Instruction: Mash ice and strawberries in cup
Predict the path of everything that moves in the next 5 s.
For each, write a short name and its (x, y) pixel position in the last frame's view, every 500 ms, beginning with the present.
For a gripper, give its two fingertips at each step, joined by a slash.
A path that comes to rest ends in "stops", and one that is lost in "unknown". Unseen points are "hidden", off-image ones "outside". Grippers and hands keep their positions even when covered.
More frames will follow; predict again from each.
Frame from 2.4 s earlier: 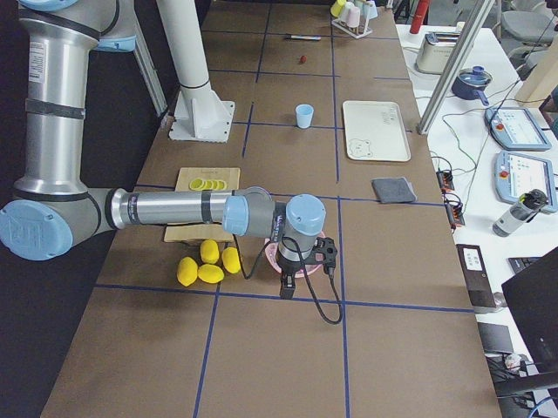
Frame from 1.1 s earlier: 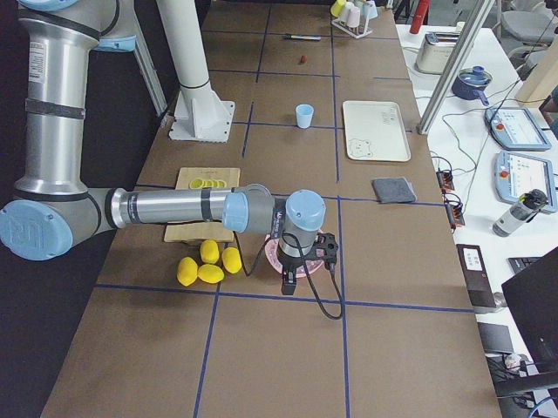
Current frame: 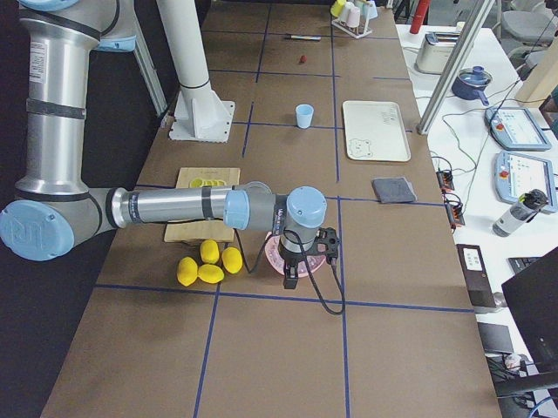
clear ice cube: hidden hidden (281, 250) (281, 250) (281, 250) (281, 250) (281, 250) (281, 249) (284, 238) (290, 202) (297, 165)
robot's right gripper: (287, 254)/(287, 283) (292, 237)/(289, 264) (292, 223)/(286, 246) (288, 225)/(279, 244) (286, 230)/(276, 248) (286, 234)/(277, 251) (289, 237)/(280, 252) (288, 239)/(281, 250) (288, 239)/(285, 244) (297, 216)/(295, 221) (307, 170)/(305, 175)

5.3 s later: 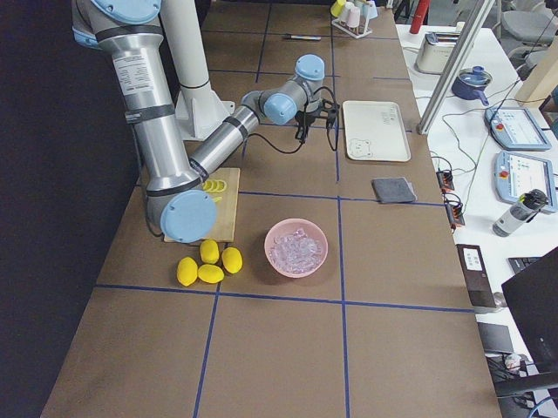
clear ice cube: (301, 143) (301, 123) (301, 109) hidden hidden hidden hidden hidden hidden hidden hidden
robot's right gripper: (304, 135)/(302, 140) (302, 109)/(300, 113) (306, 106)/(304, 109) (306, 106)/(304, 110) (309, 98)/(303, 111) (316, 102)/(308, 117) (304, 150)/(298, 171) (284, 210)/(288, 235) (279, 230)/(288, 253) (283, 240)/(292, 263) (282, 242)/(291, 264)

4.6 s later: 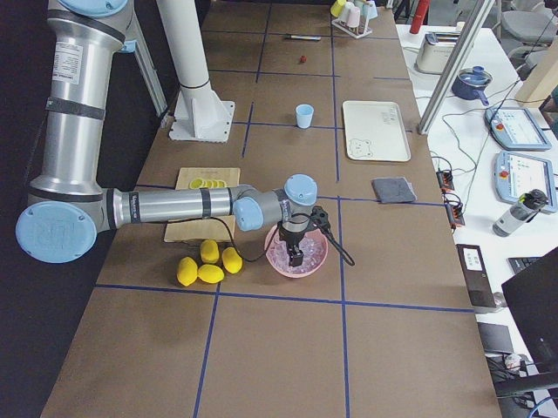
clear ice cube: (296, 263) (296, 263) (296, 263) (297, 262) (297, 254) (295, 234) (296, 193) (299, 144) (299, 127) (299, 110) hidden
robot's right gripper: (283, 240)/(292, 264) (282, 243)/(291, 265) (284, 246)/(292, 265) (286, 248)/(293, 264) (290, 250)/(292, 255) (290, 227)/(292, 232) (297, 181)/(298, 187) (301, 129)/(299, 133) (304, 103)/(302, 107) stops

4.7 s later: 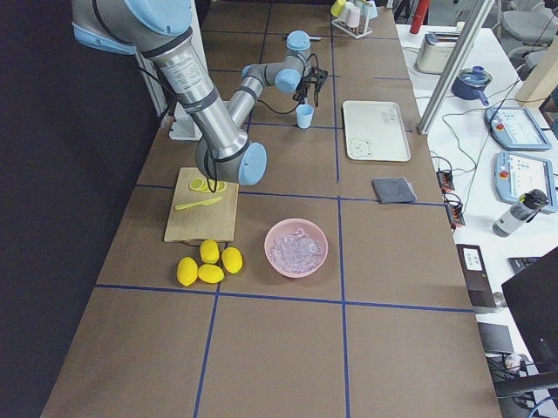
robot's right gripper: (304, 99)/(302, 103) (305, 99)/(302, 105) (307, 98)/(301, 109) (303, 126)/(296, 145) (294, 183)/(295, 205) (294, 209)/(299, 232) (296, 221)/(304, 243) (301, 229)/(309, 252) (303, 233)/(311, 256) (301, 236)/(308, 258) (300, 237)/(306, 256)

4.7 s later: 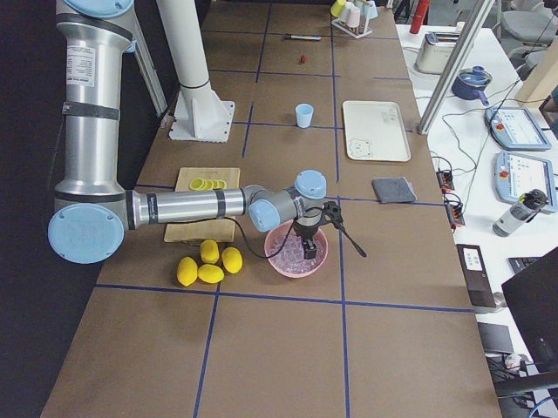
clear ice cube: (310, 257) (309, 247) (308, 237) (312, 186) (308, 135) (304, 118) (301, 107) hidden hidden hidden hidden
robot's left gripper: outside/(300, 1) outside/(300, 1) outside/(300, 0) outside/(300, 1) outside/(300, 1) outside/(300, 1) outside/(300, 1) outside/(300, 1) outside/(300, 1) (305, 4)/(302, 9) (303, 26)/(302, 32)
robot's right gripper: (300, 236)/(307, 257) (300, 239)/(305, 254) (302, 236)/(304, 241) (312, 181)/(313, 186) (313, 127)/(312, 132) (306, 107)/(304, 111) (306, 102)/(304, 106) (305, 100)/(302, 108) (308, 94)/(301, 109) (313, 106)/(305, 124) (307, 141)/(302, 162)

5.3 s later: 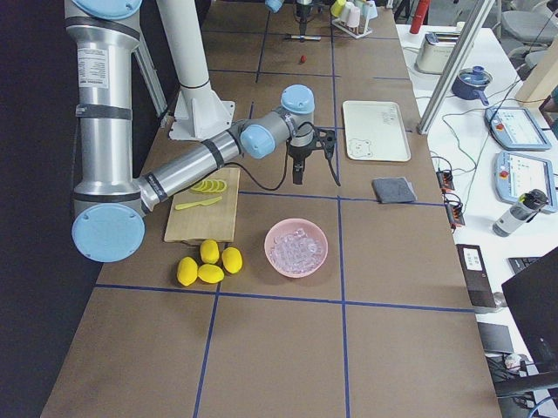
red strawberry: (303, 59) (303, 59) (303, 59) (303, 59) (303, 59) (303, 59) (308, 62) (304, 79) (299, 98) (301, 101) (304, 102)
robot's left gripper: (304, 40)/(303, 47) (305, 51)/(303, 59) (305, 54)/(304, 63) (305, 55)/(303, 64) (305, 56)/(304, 65) (305, 59)/(304, 65) (308, 62)/(308, 65) (308, 76)/(308, 78) (300, 99)/(301, 101) (302, 103)/(302, 104) (306, 102)/(307, 104)
robot's right gripper: (300, 167)/(298, 190) (294, 184)/(294, 207) stops

